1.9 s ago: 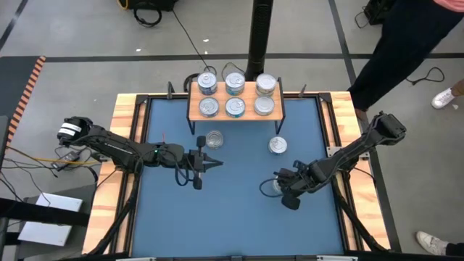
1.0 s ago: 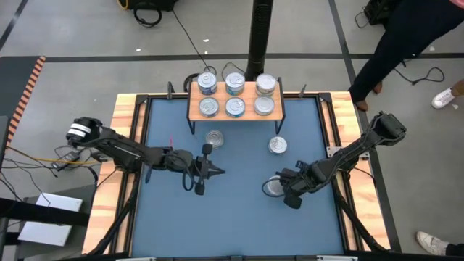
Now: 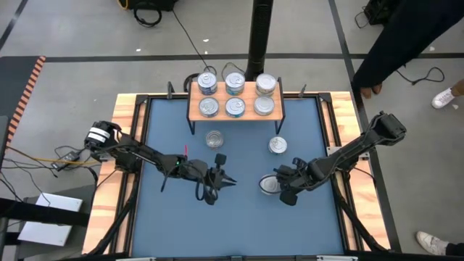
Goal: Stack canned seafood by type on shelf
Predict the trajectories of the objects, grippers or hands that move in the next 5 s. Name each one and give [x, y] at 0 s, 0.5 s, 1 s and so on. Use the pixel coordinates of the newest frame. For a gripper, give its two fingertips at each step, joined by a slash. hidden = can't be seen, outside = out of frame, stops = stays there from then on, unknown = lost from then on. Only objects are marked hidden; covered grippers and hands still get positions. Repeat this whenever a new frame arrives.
silver can with pale label: [270, 185] [264, 186] [264, 186] [264, 186] [262, 186] [255, 184] [251, 184] [249, 183] [247, 179] stops
robot's left gripper: [237, 182]/[236, 184] [237, 183]/[236, 185] [237, 184]/[236, 187] [237, 184]/[237, 187] [237, 184]/[237, 187] [237, 186]/[236, 189] [242, 184]/[240, 188] [243, 184]/[240, 187] [242, 186]/[242, 186] [247, 185]/[247, 185] [248, 183]/[248, 183]
robot's right gripper: [284, 183]/[284, 183] [275, 184]/[275, 184] [276, 185]/[276, 185] [277, 186]/[277, 186] [274, 186]/[274, 186] [265, 190]/[265, 190] [261, 188]/[261, 188] [259, 189]/[259, 189] [260, 194]/[260, 192] [259, 193]/[260, 183] [250, 190]/[252, 179]

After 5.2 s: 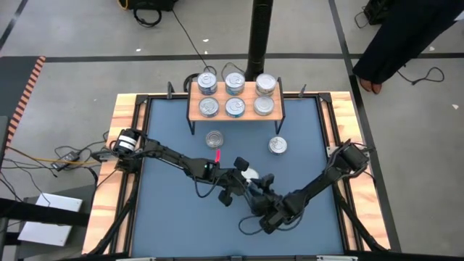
silver can with pale label: [249, 177] [245, 174] [245, 173] [245, 171] [246, 171] [249, 173] [249, 174] [249, 174] [248, 173] [254, 138] [260, 109]
robot's left gripper: [248, 184]/[248, 184] [248, 186]/[248, 186] [243, 179]/[242, 183] [241, 178]/[241, 179] [244, 182]/[244, 182] [247, 181]/[247, 181] [250, 180]/[250, 180] [250, 182]/[250, 183] [246, 174]/[244, 182] [226, 159]/[226, 168] [224, 158]/[223, 167]
robot's right gripper: [250, 188]/[251, 178] [249, 183]/[250, 180] [251, 184]/[252, 180] [252, 184]/[253, 178] [254, 191]/[254, 182] [253, 186]/[254, 174] [253, 184]/[254, 174] [252, 182]/[253, 177] [253, 179]/[253, 174] [258, 144]/[259, 139] [263, 113]/[264, 107]

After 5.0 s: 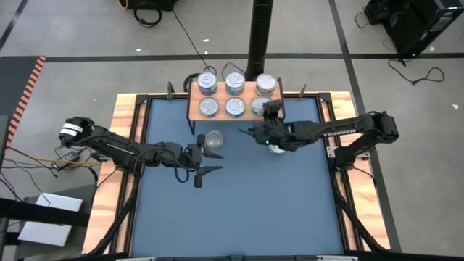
silver can with teal label: [214, 139] [214, 139] [214, 139] [214, 139] [214, 139] [214, 139] [214, 139] [214, 139] [216, 141] [219, 157] [220, 171]
robot's left gripper: [224, 158]/[223, 167] [224, 158]/[223, 167] [224, 158]/[223, 167] [224, 158]/[223, 167] [224, 159]/[223, 168] [223, 161]/[223, 169] [216, 155]/[216, 156] [216, 140]/[216, 140] [217, 139]/[217, 139] [221, 155]/[221, 155] [222, 175]/[222, 176]
robot's right gripper: [264, 112]/[264, 106] [265, 108]/[265, 102] [265, 112]/[266, 101] [263, 112]/[266, 100] [265, 113]/[269, 100] [264, 117]/[269, 103] [263, 140]/[263, 139] [256, 163]/[256, 163] [257, 166]/[257, 166] [257, 169]/[257, 168] [257, 171]/[257, 171]

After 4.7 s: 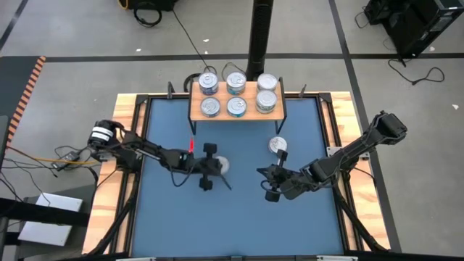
silver can with teal label: [220, 165] [219, 175] [219, 175] [220, 174] [224, 179] [228, 184] [232, 184] [236, 185] [238, 187] [239, 175] [234, 131]
robot's left gripper: [221, 165]/[221, 165] [222, 182]/[221, 185] [218, 181]/[216, 187] [218, 183]/[218, 183] [222, 188]/[222, 188] [226, 192]/[226, 192] [231, 190]/[231, 190] [234, 191]/[234, 191] [236, 194]/[236, 194] [234, 185]/[232, 194] [219, 169]/[218, 180]
robot's right gripper: [257, 170]/[257, 170] [257, 171]/[257, 171] [257, 171]/[257, 171] [256, 172]/[256, 171] [251, 187]/[251, 177] [240, 196]/[240, 183] [240, 194]/[239, 181] [241, 193]/[238, 182] [240, 192]/[238, 187] [241, 181]/[240, 176] [236, 138]/[236, 133]

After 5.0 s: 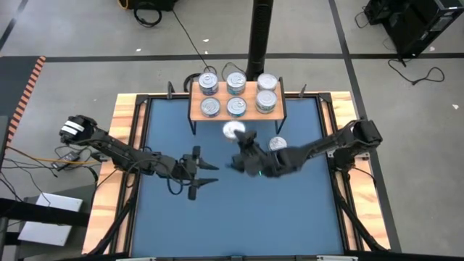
silver can with teal label: [234, 131] [236, 115] [237, 105] stops
robot's right gripper: [236, 138]/[236, 133] [236, 111]/[235, 105] [238, 109]/[237, 103] [236, 112]/[236, 101] [235, 111]/[237, 98] [234, 110]/[237, 95] [232, 109]/[238, 95] [233, 111]/[240, 97] [233, 115]/[238, 100] [255, 140]/[255, 139] [277, 150]/[277, 150]

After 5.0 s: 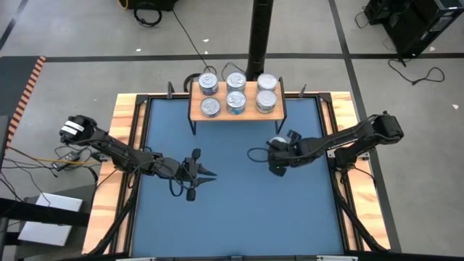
silver pull-tab can: [278, 146] [271, 155] [265, 164] [264, 166] [254, 170] [247, 172] [242, 173] [239, 174] [236, 171] [233, 168] [230, 161]
robot's left gripper: [217, 176]/[216, 179] [216, 178]/[216, 179] [216, 179]/[216, 179] [216, 180]/[216, 180] [221, 182]/[221, 183] [233, 182]/[231, 188] [236, 176]/[234, 181] [233, 176]/[231, 180] [231, 177]/[231, 178] [232, 178]/[232, 178] [231, 172]/[231, 172]
robot's right gripper: [277, 150]/[277, 150] [281, 150]/[281, 150] [268, 165]/[268, 165] [275, 163]/[275, 163] [264, 167]/[264, 167] [259, 172]/[259, 172] [252, 175]/[252, 175] [249, 177]/[249, 177] [248, 178]/[248, 178] [249, 182]/[249, 182] [250, 184]/[250, 184]

